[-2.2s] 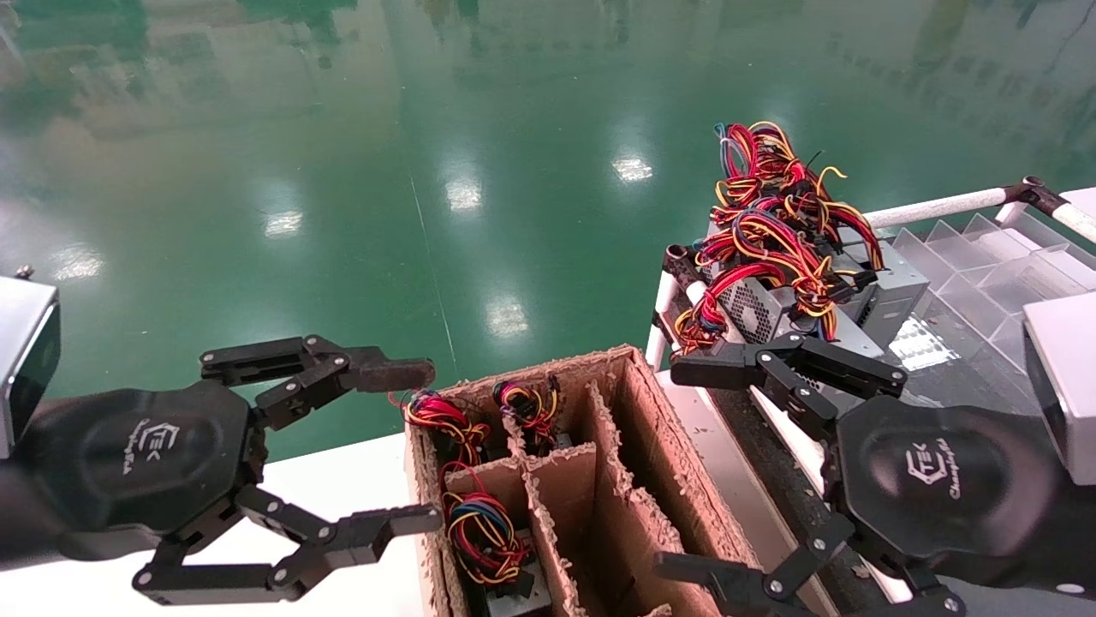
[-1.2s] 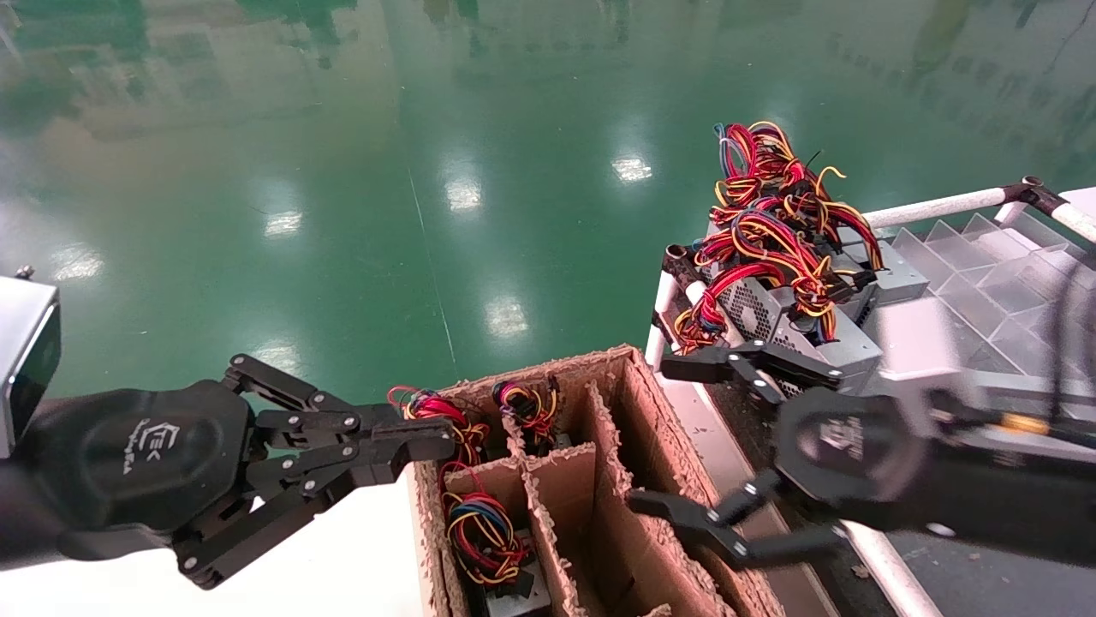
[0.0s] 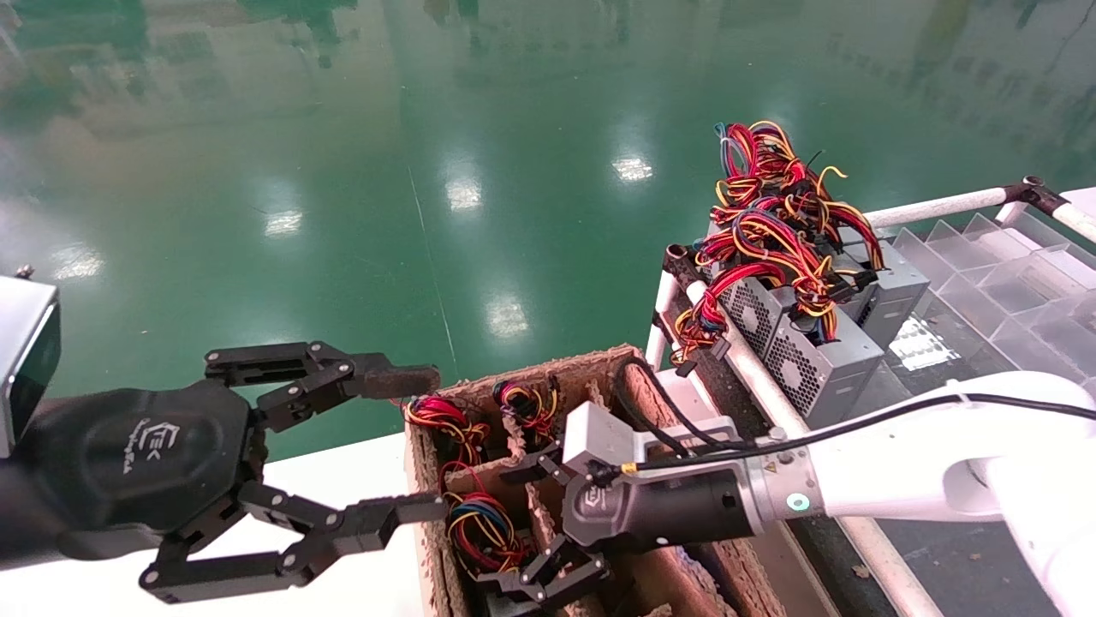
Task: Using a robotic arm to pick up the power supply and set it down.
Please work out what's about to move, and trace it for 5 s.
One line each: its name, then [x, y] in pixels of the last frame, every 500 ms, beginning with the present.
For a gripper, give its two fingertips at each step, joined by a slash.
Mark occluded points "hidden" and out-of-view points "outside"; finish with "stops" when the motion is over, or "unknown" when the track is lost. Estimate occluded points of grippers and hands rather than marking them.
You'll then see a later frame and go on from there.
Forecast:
grey power supply with coloured cables: [502, 567] [502, 567] [502, 567] [502, 569] [502, 554] [512, 482] [618, 406] [784, 350] [941, 397] [953, 393] [923, 381]
robot's left gripper: [446, 486]/[446, 398] [426, 530]/[428, 369] [415, 546]/[420, 359] stops
robot's right gripper: [481, 595]/[499, 504] [464, 601]/[480, 512] [463, 593]/[474, 523] [464, 569]/[470, 537] [465, 533]/[467, 522] [491, 411]/[494, 403] [609, 251]/[611, 243] [811, 233]/[814, 225] [985, 284]/[988, 278] [1003, 291]/[1008, 285] [959, 288]/[963, 283]

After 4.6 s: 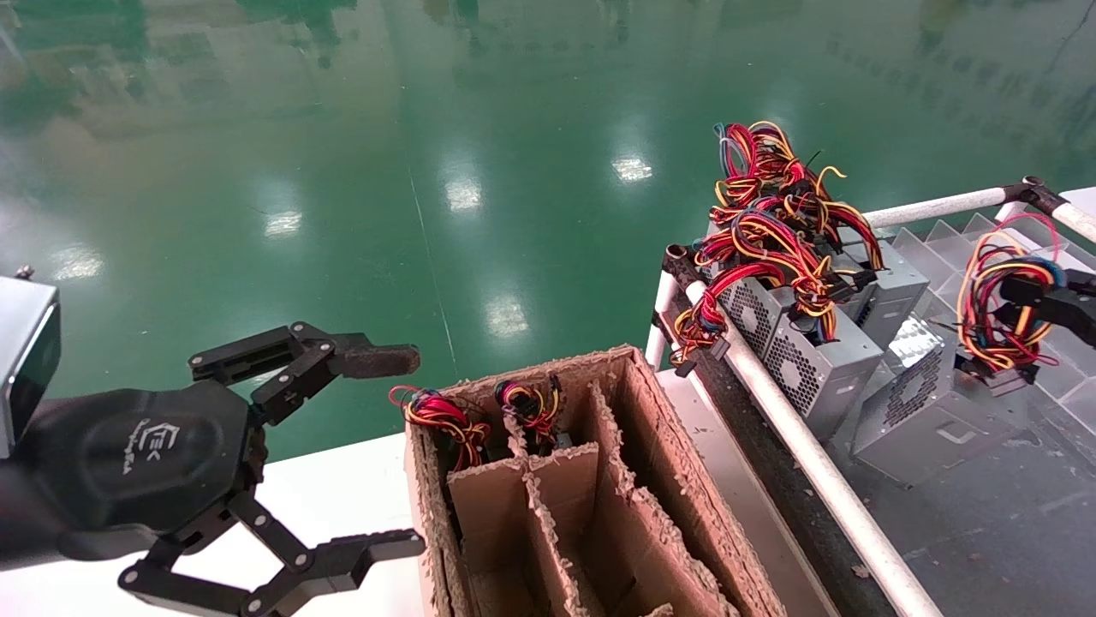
grey power supply with coloured cables: [949, 391] [916, 379] [890, 348] [880, 345] [870, 341] [870, 343] [870, 344] [874, 346] [879, 349] stops
robot's right gripper: [995, 292]/[1000, 287] [948, 283]/[952, 278] [897, 254]/[901, 250] [871, 244]/[875, 240] [847, 245]/[851, 242] [843, 247]/[847, 244] [846, 245]/[854, 238] [857, 245]/[879, 226] [861, 269]/[901, 231] [901, 279]/[952, 235] [961, 194]/[1024, 144]

